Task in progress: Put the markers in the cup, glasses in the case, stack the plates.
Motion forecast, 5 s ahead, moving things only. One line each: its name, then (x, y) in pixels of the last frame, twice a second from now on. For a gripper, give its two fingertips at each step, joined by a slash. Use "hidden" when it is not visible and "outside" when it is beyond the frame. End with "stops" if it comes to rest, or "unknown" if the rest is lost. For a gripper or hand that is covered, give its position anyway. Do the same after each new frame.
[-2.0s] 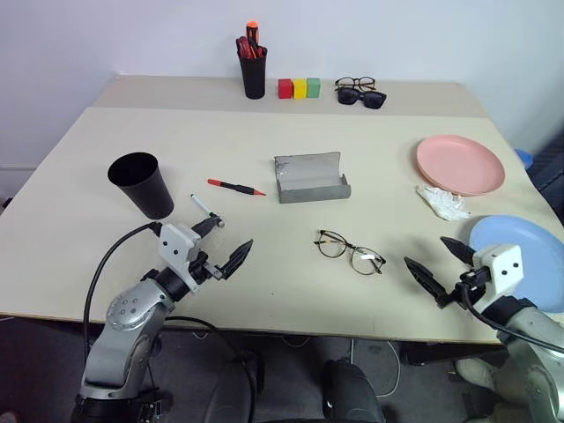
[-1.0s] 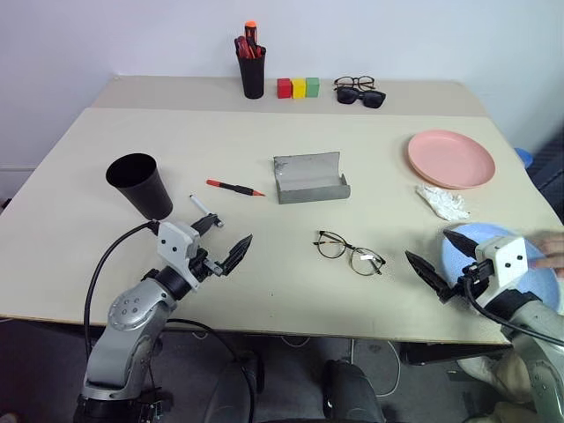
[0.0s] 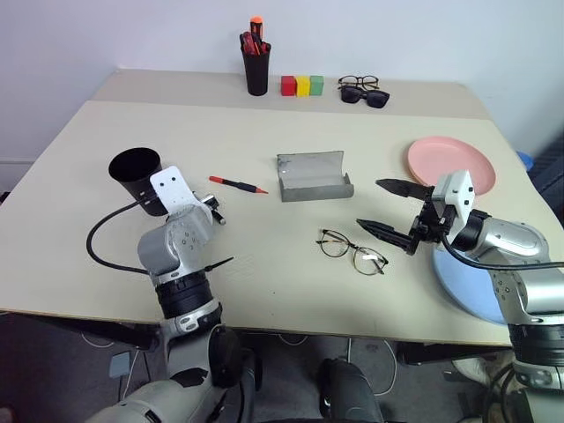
white marker: (207, 206) hidden hidden (148, 99) (130, 108) (128, 147) (123, 182) hidden hidden hidden (122, 178)
left gripper: (189, 204)/(217, 197) (204, 203)/(212, 201) (216, 164)/(222, 165) (144, 85)/(151, 86) (124, 97)/(132, 98) (161, 126)/(181, 123) (204, 148)/(238, 141) (218, 163)/(240, 161) (219, 163)/(227, 170) (220, 164)/(215, 179) (240, 167)/(233, 186)
right gripper: (356, 219)/(375, 182) (356, 223)/(375, 185) (360, 221)/(380, 184) (344, 203)/(365, 165) (324, 195)/(344, 153) (328, 192)/(348, 152) (332, 190)/(353, 150) (335, 191)/(358, 152) (338, 191)/(361, 153) (340, 191)/(365, 154) (344, 197)/(370, 160)

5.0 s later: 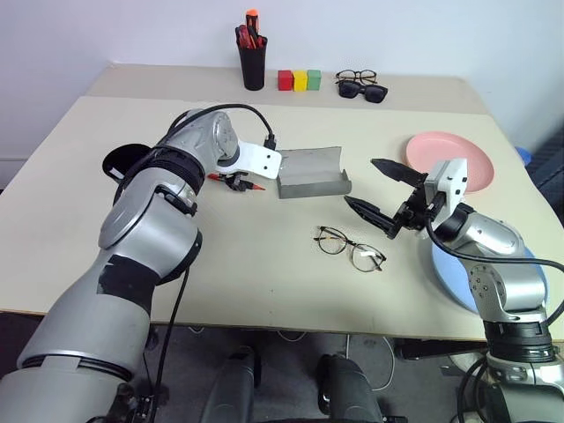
red and black marker: (236, 182) (236, 182) (236, 182) (236, 184) (237, 183) (237, 186) (282, 151) (121, 58) (86, 108) hidden (136, 165)
blue plate: (488, 268) (486, 268) (486, 268) (486, 268) (486, 268) (486, 268) (486, 268) (477, 264) (484, 267) stops
pink plate: (449, 162) (448, 162) (448, 162) (448, 162) (448, 162) (448, 162) (448, 162) (437, 162) (443, 164) stops
left gripper: (240, 167)/(233, 186) (241, 174)/(236, 190) (240, 179)/(235, 189) (238, 181)/(235, 188) (238, 180)/(235, 187) (241, 182)/(239, 188) (292, 139)/(290, 145) (110, 44)/(116, 45) (78, 95)/(85, 94) (107, 138)/(155, 130) (288, 159)/(303, 177)
right gripper: (344, 197)/(370, 160) (347, 201)/(376, 167) (349, 207)/(377, 174) (350, 205)/(378, 171) (351, 202)/(379, 168) (359, 210)/(390, 178) (355, 200)/(387, 167) (340, 208)/(355, 166) (324, 206)/(335, 163) (331, 207)/(344, 166) (367, 222)/(393, 189)

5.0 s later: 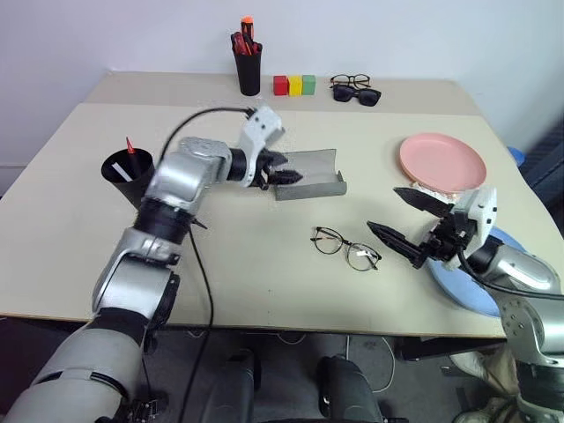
gray glasses case: (308, 176) (316, 175) (305, 189) (262, 238) (323, 224) (300, 221) stops
round thin-framed glasses: (346, 249) (353, 250) (353, 250) (352, 249) (376, 253) (380, 255) stops
blue plate: (484, 267) (493, 273) (491, 272) (488, 271) (484, 268) (488, 270) (493, 273) stops
pink plate: (443, 164) (455, 166) (453, 166) (450, 165) (444, 163) (449, 165) (454, 167) stops
crumpled white tissue: (437, 200) (448, 204) (447, 204) (444, 203) (439, 200) (444, 203) (449, 204) stops
left gripper: (288, 159)/(303, 177) (305, 191)/(308, 197) (292, 203)/(294, 209) (241, 258)/(243, 266) (308, 240)/(310, 247) (284, 239)/(286, 246) (285, 241)/(287, 249) (289, 207)/(297, 236) (294, 174)/(309, 213) (282, 194)/(298, 233) (280, 201)/(294, 240)
right gripper: (367, 222)/(393, 189) (396, 230)/(437, 199) (394, 229)/(435, 198) (385, 226)/(421, 197) (393, 229)/(431, 200) (412, 291)/(448, 261) (434, 316)/(472, 284) (407, 290)/(443, 267) (376, 267)/(407, 255) (379, 252)/(397, 244) (375, 258)/(392, 250)

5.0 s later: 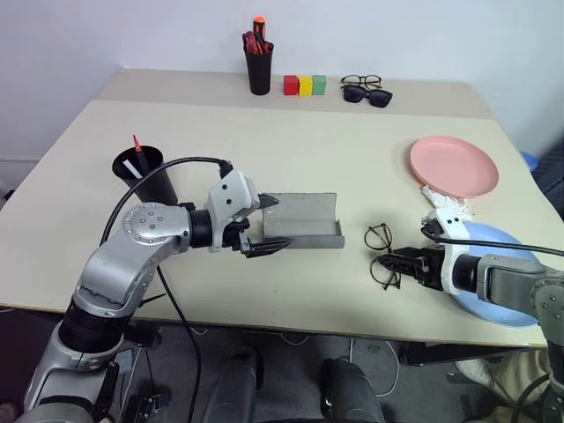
white marker: (136, 174) (136, 174) (130, 175) (124, 177) (120, 179) (126, 176) (132, 173) stops
red and black marker: (144, 162) (144, 162) (138, 164) (132, 165) (127, 167) (133, 164) (139, 162) stops
gray glasses case: (301, 221) (301, 221) (298, 221) (294, 221) (291, 221) (295, 221) (300, 221) (300, 227) (304, 237) (306, 246) (302, 246)
round thin-framed glasses: (382, 256) (382, 256) (352, 232) (321, 209) (290, 191) (295, 207) (300, 223) hidden hidden hidden hidden
blue plate: (493, 273) (493, 273) (489, 270) (485, 267) (483, 265) (487, 268) (492, 271) (491, 270) (495, 273) (495, 273) (493, 260)
pink plate: (454, 167) (454, 167) (448, 164) (443, 162) (441, 160) (446, 162) (452, 164) (452, 165) (456, 166) (457, 166) (450, 165)
crumpled white tissue: (449, 204) (449, 204) (444, 202) (438, 199) (435, 197) (441, 200) (447, 203) (446, 203) (450, 205) (450, 204) (443, 200)
left gripper: (280, 201)/(294, 240) (274, 205)/(288, 245) (253, 215)/(264, 255) (233, 224)/(240, 265) (214, 237)/(217, 278) (240, 203)/(242, 227) (266, 168)/(268, 176) (294, 174)/(296, 180) (315, 194)/(317, 198) (359, 202)/(360, 215) (358, 203)/(364, 232)
right gripper: (375, 258)/(392, 250) (371, 251)/(387, 245) (345, 229)/(356, 223) (318, 206)/(325, 201) (291, 189)/(294, 185) (330, 228)/(339, 216) (370, 266)/(383, 248) (393, 277)/(410, 259) (407, 266)/(427, 252) (425, 264)/(447, 255) (432, 257)/(446, 251)

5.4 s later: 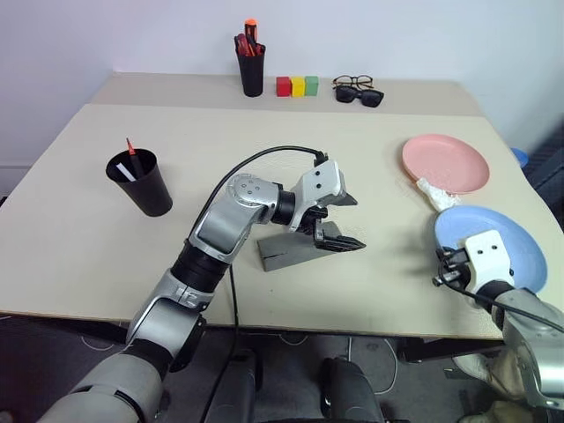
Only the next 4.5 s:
red and black marker: (137, 164) (134, 165) (131, 167) (129, 168) (128, 168) (128, 168) (126, 169) (129, 168) (134, 166) (137, 166)
blue plate: (491, 250) (476, 211) (453, 173) (444, 157) (442, 157) (441, 156) (440, 155) (444, 156) (449, 159) (450, 160)
crumpled white tissue: (438, 197) (435, 197) (434, 197) (433, 197) (430, 196) (416, 176) (411, 157) (419, 158) (422, 160) (423, 161)
left gripper: (358, 204)/(367, 246) (353, 199)/(366, 240) (345, 193)/(363, 233) (337, 191)/(358, 228) (332, 186)/(354, 221) (329, 182)/(352, 217) (322, 174)/(348, 207) (288, 166)/(319, 192) (238, 186)/(271, 210) (209, 210)/(242, 234)
right gripper: (438, 250)/(445, 248) (434, 210)/(445, 203) (420, 170)/(439, 159) (420, 168)/(439, 158) (420, 184)/(431, 178) (408, 177)/(413, 173) (411, 146)/(416, 143) (414, 150)/(428, 142) (420, 208)/(451, 192) (433, 260)/(471, 240)

